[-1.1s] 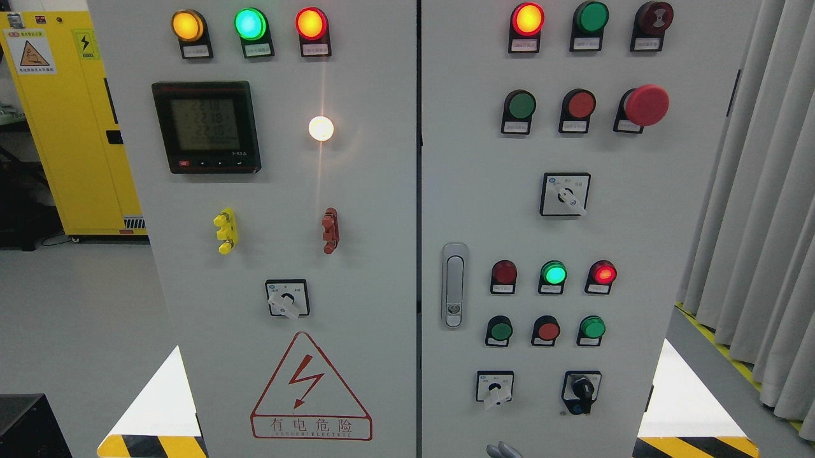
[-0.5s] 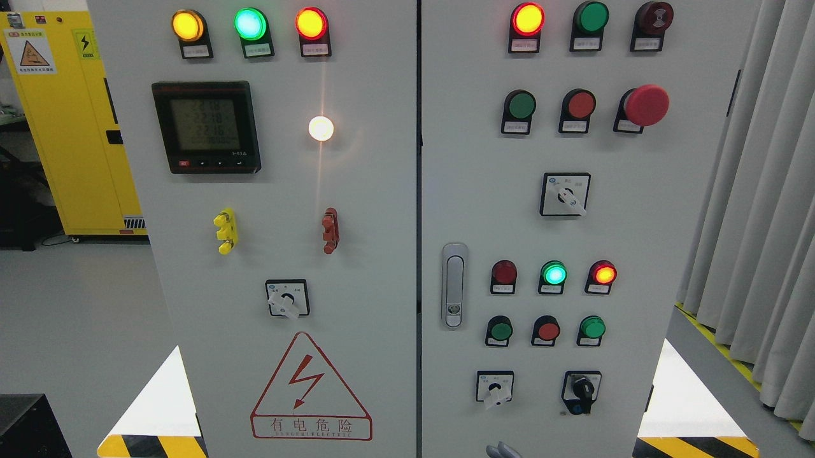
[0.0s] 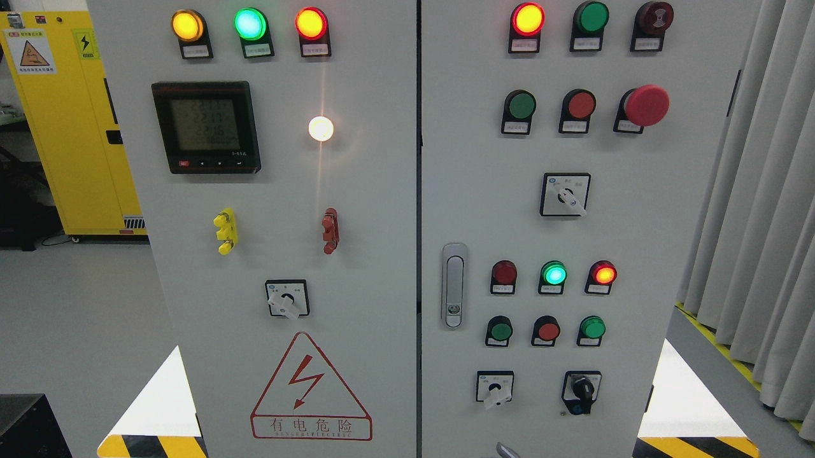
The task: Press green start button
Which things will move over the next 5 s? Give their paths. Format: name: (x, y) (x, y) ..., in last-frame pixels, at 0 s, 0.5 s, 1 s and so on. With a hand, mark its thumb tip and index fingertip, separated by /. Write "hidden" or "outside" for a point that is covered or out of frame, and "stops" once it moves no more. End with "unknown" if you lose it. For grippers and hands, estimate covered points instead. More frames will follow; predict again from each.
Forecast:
robot hand: (498, 457)/(498, 444) (497, 436)/(492, 406) (497, 415)/(486, 368) (500, 398)/(488, 345) (506, 384)/(494, 333) (514, 380)/(503, 332) (517, 378)/(504, 332) (519, 379)/(505, 332) (523, 371)/(504, 331) (508, 422)/(506, 360) (512, 457)/(506, 382)

